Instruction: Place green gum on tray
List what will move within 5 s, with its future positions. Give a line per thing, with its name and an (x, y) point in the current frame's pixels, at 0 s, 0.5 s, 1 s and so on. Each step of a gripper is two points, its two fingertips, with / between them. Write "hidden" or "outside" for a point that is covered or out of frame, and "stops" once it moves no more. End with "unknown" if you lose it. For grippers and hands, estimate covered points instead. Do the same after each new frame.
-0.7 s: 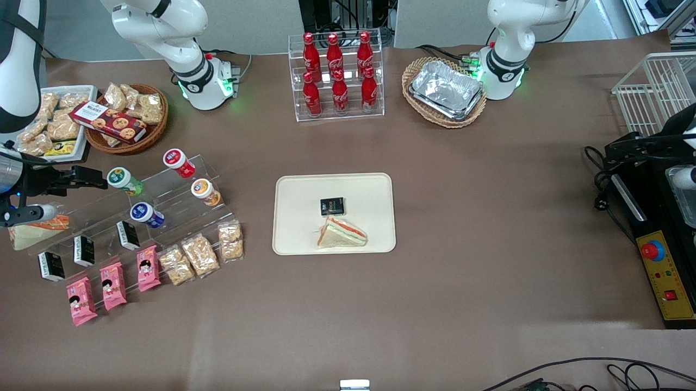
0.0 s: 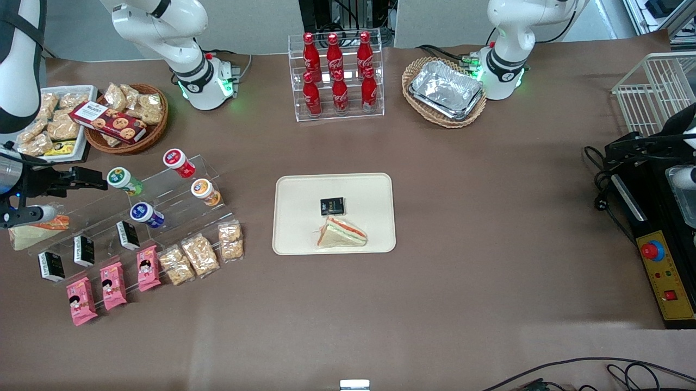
green gum bottle: (124, 180) (124, 180) (124, 180) (124, 180) (124, 180) (124, 180) (121, 181) (110, 177) (89, 163) (175, 166) (247, 183)
gripper: (69, 193)/(106, 186) (79, 180)/(115, 174) (72, 162)/(108, 156) (85, 174)/(117, 165) (101, 178)/(131, 169) (105, 186)/(134, 177) (112, 188)/(130, 182) (95, 183)/(114, 177) (68, 166)/(90, 159) (161, 165)/(182, 160) (244, 184)/(264, 181)

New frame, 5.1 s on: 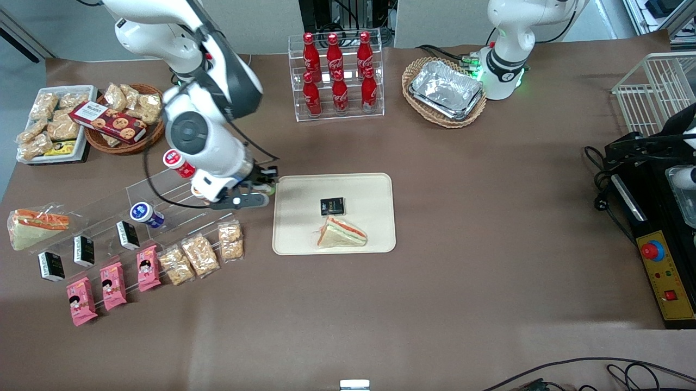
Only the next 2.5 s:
green gum bottle: (262, 188) (289, 196) stops
gripper: (254, 186)/(273, 183) (283, 197)/(301, 195) (285, 202)/(302, 201) (256, 207)/(285, 206) (159, 194)/(187, 187) (91, 188)/(125, 178)

